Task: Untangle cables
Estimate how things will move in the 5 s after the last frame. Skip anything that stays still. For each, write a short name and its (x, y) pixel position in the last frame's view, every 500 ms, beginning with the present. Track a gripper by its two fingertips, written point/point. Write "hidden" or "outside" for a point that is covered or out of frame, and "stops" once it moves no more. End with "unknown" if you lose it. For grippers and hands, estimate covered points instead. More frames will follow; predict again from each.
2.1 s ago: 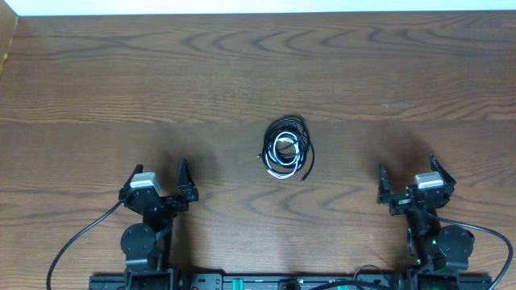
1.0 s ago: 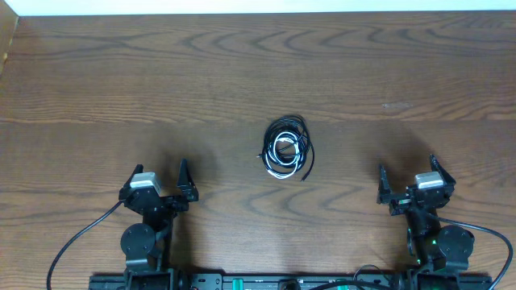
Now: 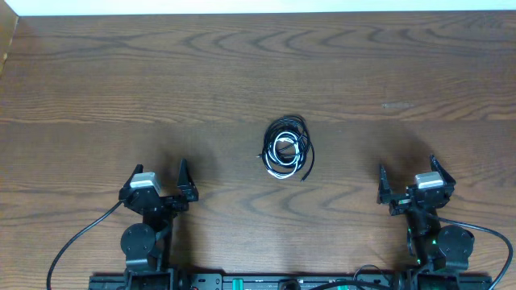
black cable: (288, 143) (288, 143) (288, 143) (288, 143) (288, 143) (288, 143) (288, 143) (288, 143) (295, 129) (307, 121) (310, 128)
white cable: (283, 155) (283, 155) (283, 155) (283, 155) (283, 155) (283, 155) (283, 155) (283, 155) (293, 137) (308, 123) (314, 131)
robot's left gripper: (142, 167)/(184, 162) (147, 173)/(187, 168) (149, 173)/(189, 166) (146, 172)/(187, 160) (157, 135)/(196, 127) (228, 127)/(261, 133) (258, 139)/(282, 147) (268, 144)/(279, 147) (286, 135)/(287, 135) (309, 110)/(310, 110) (316, 113)/(317, 113)
robot's right gripper: (380, 166)/(426, 157) (383, 165)/(428, 160) (386, 162)/(431, 160) (384, 154)/(427, 153) (374, 140)/(414, 135) (375, 140)/(416, 136) (375, 140)/(416, 136) (375, 140)/(416, 136) (372, 140)/(411, 136) (351, 132)/(381, 122) (328, 125)/(344, 119)

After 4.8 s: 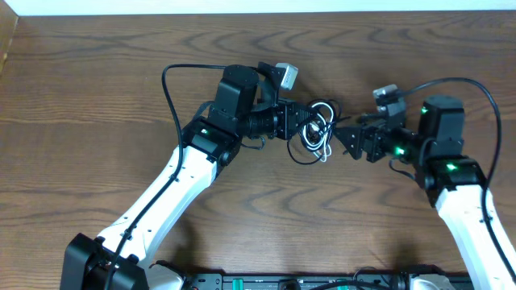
black cable: (316, 129) (302, 127) (306, 129) (311, 130) (314, 133) (306, 129) (320, 129) (258, 145) (239, 150) (244, 150) (254, 149)
white cable: (318, 130) (307, 133) (310, 134) (312, 135) (314, 137) (296, 138) (297, 134) (246, 140) (237, 146) (244, 149) (253, 148)
robot's left gripper: (315, 112)/(316, 112) (316, 113)/(317, 114) (316, 113)/(317, 114) (316, 113)/(317, 114) (290, 130)/(291, 130) (254, 145)/(256, 145) (212, 135)/(213, 135) (181, 112)/(184, 110) (209, 147)/(240, 138) (231, 148)/(255, 144) (255, 138)/(256, 138)
robot's right gripper: (334, 130)/(355, 121) (320, 126)/(335, 125) (317, 122)/(333, 127) (322, 127)/(326, 132) (332, 130)/(332, 130) (336, 120)/(336, 120) (393, 122)/(393, 122) (422, 132)/(432, 136) (397, 127)/(418, 133) stops

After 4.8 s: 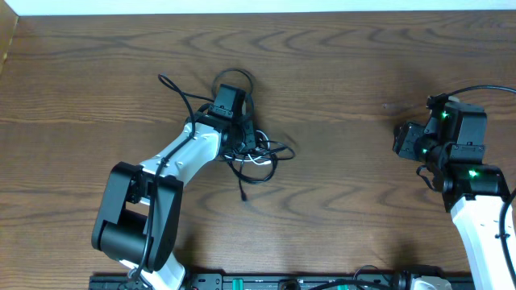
black cable: (250, 150) (263, 148) (276, 146) (288, 154) (291, 158) (272, 149) (259, 139) (267, 139) (272, 142) (281, 148) (289, 154)
white cable: (250, 150) (259, 145) (268, 139) (281, 150) (302, 150) (352, 121) (405, 101) (419, 115) (417, 129) (407, 129) (398, 130)
robot's left gripper: (248, 142)/(249, 142) (272, 104)/(273, 104) (284, 95)/(285, 95) (300, 115)/(301, 116) (288, 126)/(290, 126) (208, 114)/(209, 114) (184, 110)/(185, 109) (158, 110)/(159, 109) (133, 113)/(134, 112) (179, 92)/(180, 91) (213, 122)/(247, 121)
robot's right gripper: (396, 127)/(418, 133) (391, 127)/(416, 132) (333, 126)/(353, 115) (301, 123)/(322, 101) (326, 105)/(326, 105) (431, 82)/(431, 82) outside outside outside outside (471, 85)/(481, 87)

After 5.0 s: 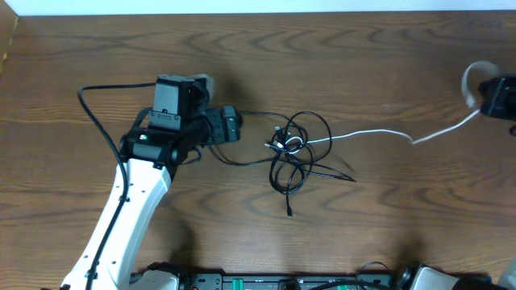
black cable: (289, 154) (286, 154) (283, 153) (282, 152) (292, 145) (289, 142) (291, 137) (290, 135) stops
white cable: (398, 129) (389, 147) (380, 165) (370, 181) (359, 177) (351, 176) (332, 172) (319, 174) (314, 174) stops
robot's left gripper: (209, 122)/(243, 120) (270, 138)/(297, 145) (300, 157)/(323, 167) (301, 164)/(303, 165) (286, 128)/(287, 129) (282, 122)/(284, 122) (286, 110)/(287, 111) (283, 111)/(285, 111) (282, 108)/(284, 108) stops
robot's right gripper: (479, 85)/(482, 86) (442, 82)/(470, 83) (429, 81)/(458, 81) (388, 87)/(417, 81) (333, 115)/(353, 105) (304, 132)/(314, 120) (297, 121)/(308, 107) (302, 112)/(302, 112) (310, 106)/(310, 106) (298, 118)/(304, 111) (296, 114)/(296, 114)

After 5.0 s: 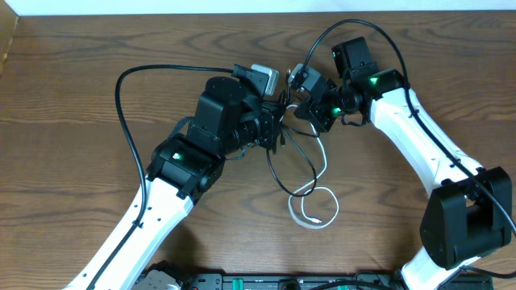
black cable: (289, 133) (258, 130) (228, 127) (275, 143) (294, 161) (290, 167) stops
white cable: (311, 172) (288, 160) (264, 147) (310, 147) (337, 165) (336, 172) stops
robot's left gripper: (283, 106)/(284, 106) (253, 126)/(255, 127) (223, 118)/(224, 118) (303, 122)/(305, 123) (255, 134)/(284, 146) (267, 153)/(289, 160) (263, 162)/(280, 166) (269, 162)/(285, 167) stops
robot's right gripper: (296, 114)/(296, 114) (354, 70)/(354, 70) (465, 56)/(465, 56) (387, 73)/(394, 71) (353, 94)/(366, 87) (331, 141)/(346, 141) (313, 164)/(320, 166) (310, 169)/(314, 170) (310, 170)/(312, 171) (312, 170)/(313, 170) (308, 168)/(309, 169)

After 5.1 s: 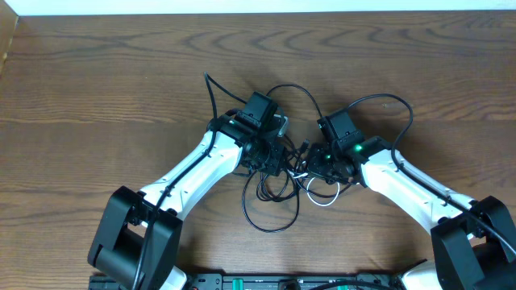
robot's left gripper: (269, 162)/(285, 167) (269, 162)/(285, 167) (269, 162)/(284, 167) (269, 163)/(284, 168) (261, 168)/(266, 170) (260, 164)/(265, 166) stops
robot's right gripper: (309, 169)/(310, 169) (309, 168)/(310, 168) (308, 169)/(309, 169) (306, 167)/(306, 167) (342, 137)/(342, 137) (317, 147)/(327, 149) (301, 165)/(307, 165) (307, 164)/(307, 164) (371, 113)/(371, 113) (323, 148)/(328, 149) (315, 158)/(319, 158)

